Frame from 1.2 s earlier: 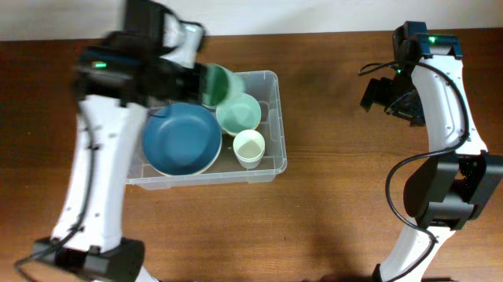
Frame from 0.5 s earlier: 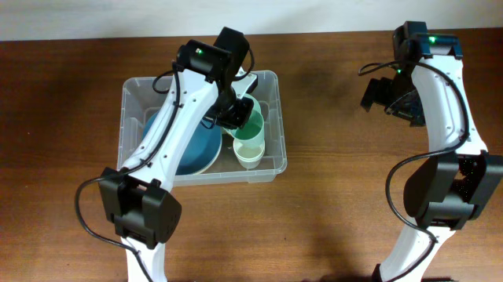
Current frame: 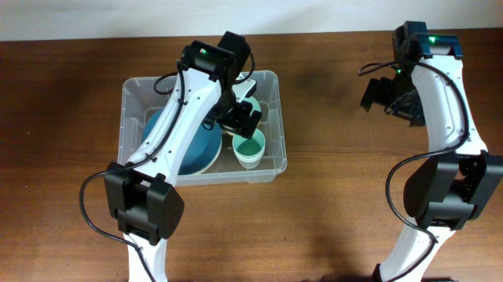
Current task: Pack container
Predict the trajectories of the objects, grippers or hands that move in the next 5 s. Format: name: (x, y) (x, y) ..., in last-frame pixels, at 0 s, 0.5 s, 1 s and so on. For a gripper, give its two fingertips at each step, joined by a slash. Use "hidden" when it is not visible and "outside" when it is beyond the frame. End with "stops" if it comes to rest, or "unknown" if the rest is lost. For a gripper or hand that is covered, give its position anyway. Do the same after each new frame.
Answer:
robot's left gripper: (214, 124)/(250, 136) (192, 111)/(233, 119) (142, 104)/(196, 113) (154, 104)/(204, 123) (176, 83)/(218, 111) (147, 128)/(193, 146) (134, 155)/(182, 166) (139, 167)/(182, 180) (132, 174)/(175, 182) (126, 176)/(170, 180) (126, 176)/(170, 180)

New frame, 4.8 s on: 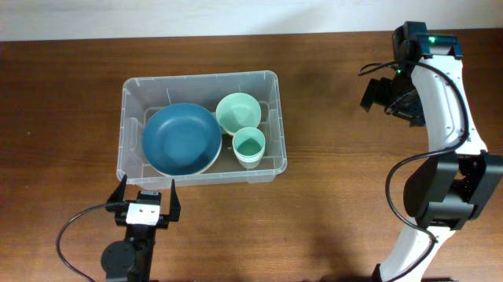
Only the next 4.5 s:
robot's right gripper: (369, 110)/(406, 124) (369, 110)/(406, 124) (370, 107)/(409, 120) (378, 56)/(425, 69) (374, 138)/(417, 146) (362, 166)/(403, 168) (355, 171)/(395, 172) (348, 174)/(389, 170) stops

